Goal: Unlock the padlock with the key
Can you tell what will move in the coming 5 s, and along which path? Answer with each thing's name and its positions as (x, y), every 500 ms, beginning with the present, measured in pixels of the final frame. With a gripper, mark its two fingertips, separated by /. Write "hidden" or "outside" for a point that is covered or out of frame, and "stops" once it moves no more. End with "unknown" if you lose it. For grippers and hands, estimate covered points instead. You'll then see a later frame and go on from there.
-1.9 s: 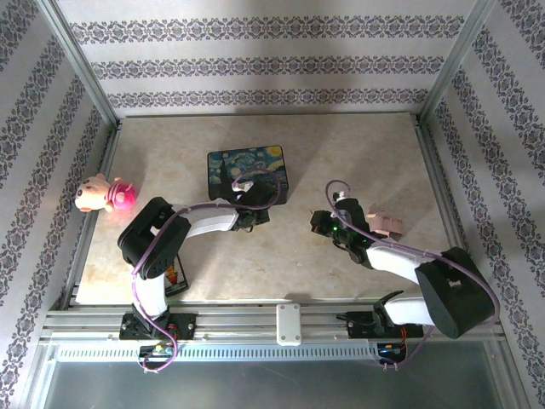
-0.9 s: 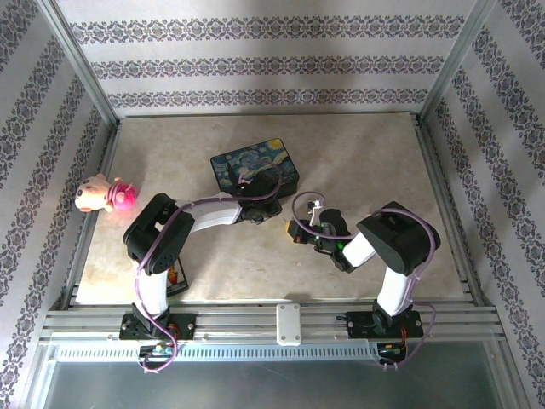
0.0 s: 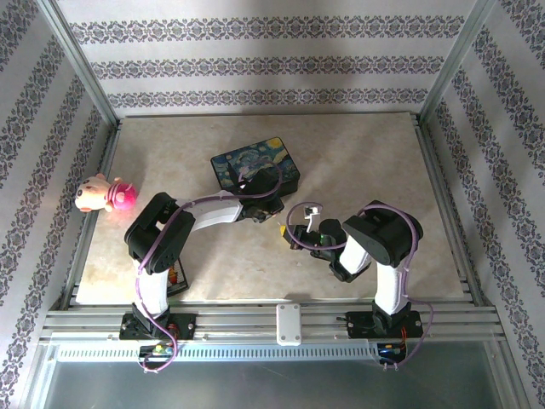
small metal key: (280, 225) (281, 224) (281, 222) (282, 218) (283, 216) (283, 215) stops
robot's right gripper: (282, 228)/(282, 228) (283, 226)/(283, 226) (283, 224)/(283, 224) (284, 220)/(284, 220) (285, 218)/(285, 218) stops

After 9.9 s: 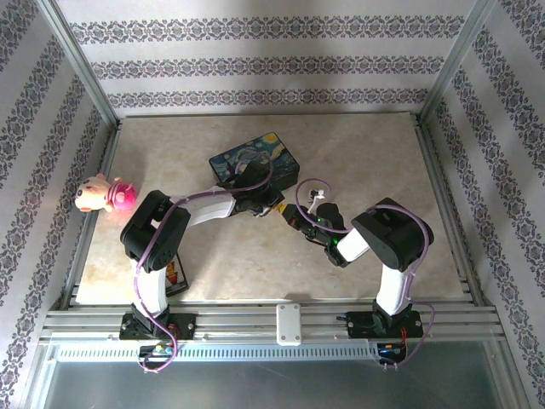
robot's right gripper: (282, 208)/(282, 208) (282, 207)/(282, 207) (280, 206)/(280, 206) (280, 205)/(280, 205) (279, 203)/(279, 203) (279, 202)/(279, 202) (280, 202)/(281, 203) (283, 193)/(287, 193) (286, 207)/(291, 206) (278, 211)/(283, 208) (276, 212)/(281, 208)

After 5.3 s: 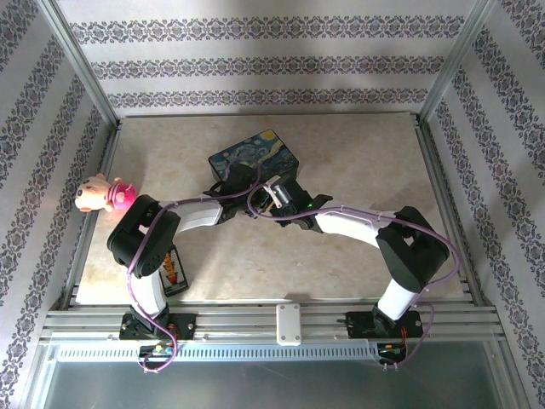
Starry Night tin box: (254, 165) (252, 165) (251, 164) (250, 164) (250, 164) (249, 163) (247, 162) (245, 162) (243, 161) (240, 160) (238, 158)
small brass padlock: (271, 200) (271, 199) (272, 199) (272, 198) (272, 198) (273, 197) (273, 195) (273, 194) (271, 193) (268, 190) (266, 189)
small metal key: hidden hidden hidden (277, 202) (277, 201) (279, 199) (281, 194) (281, 192) (278, 193) (274, 192) (272, 192)
robot's left gripper: (275, 201)/(276, 200) (274, 200)/(275, 199) (273, 199)/(274, 198) (273, 199)/(274, 198) (275, 199)/(275, 198) (274, 199)/(275, 198) (273, 202)/(278, 196) (271, 206)/(280, 195) (258, 206)/(274, 190) (259, 195)/(273, 180) (263, 190)/(273, 180)
robot's right gripper: (277, 210)/(282, 206) (277, 206)/(279, 204) (277, 204)/(277, 204) (278, 203)/(278, 203) (279, 202)/(279, 202) (279, 201)/(279, 201) (285, 199)/(285, 199) (288, 196)/(288, 196) (280, 195)/(280, 195) (275, 194)/(275, 194) (271, 192)/(271, 192)

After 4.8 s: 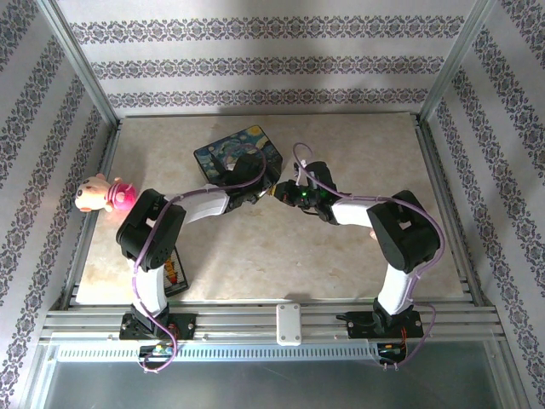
robot's left gripper: (262, 190)/(275, 177) (264, 189)/(270, 183) (264, 190)/(271, 184) (260, 200)/(272, 189) (242, 195)/(264, 179) (196, 179)/(221, 164) (188, 179)/(214, 165) (189, 180)/(215, 167) stops
robot's right gripper: (273, 192)/(273, 192) (270, 194)/(271, 194) (272, 195)/(280, 197) (278, 188)/(287, 190) (269, 171)/(276, 172) (268, 190)/(275, 190) (267, 191)/(274, 190) (265, 189)/(271, 188) (268, 190)/(268, 190) stops

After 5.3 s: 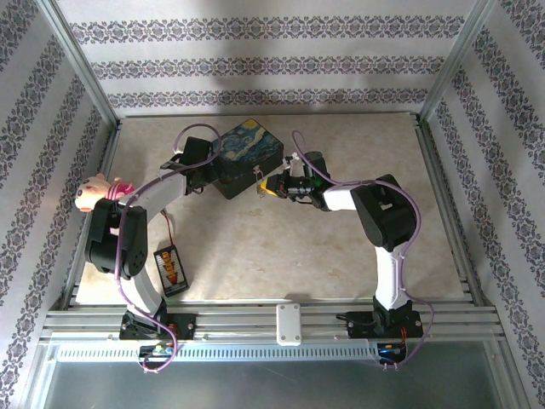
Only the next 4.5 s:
small brass padlock: (261, 187) (262, 190) (261, 184) (266, 176) (267, 175) (269, 173) (271, 170) (273, 168) stops
small metal key: (261, 195) (264, 198) (262, 191) (265, 183) (266, 182) (269, 179) (272, 176) (274, 173) stops
robot's left gripper: (191, 182)/(217, 170) (195, 182)/(220, 170) (197, 183)/(222, 170) (202, 186)/(226, 173) (202, 186)/(226, 173) (196, 172)/(221, 159) (201, 169)/(228, 160) stops
robot's right gripper: (262, 186)/(262, 186) (265, 190)/(265, 190) (266, 183)/(266, 183) (269, 176)/(269, 176) (270, 172)/(270, 172) (274, 169)/(274, 169) (275, 168)/(275, 168) (278, 166)/(278, 166) (277, 161)/(277, 161) (279, 157)/(279, 157)

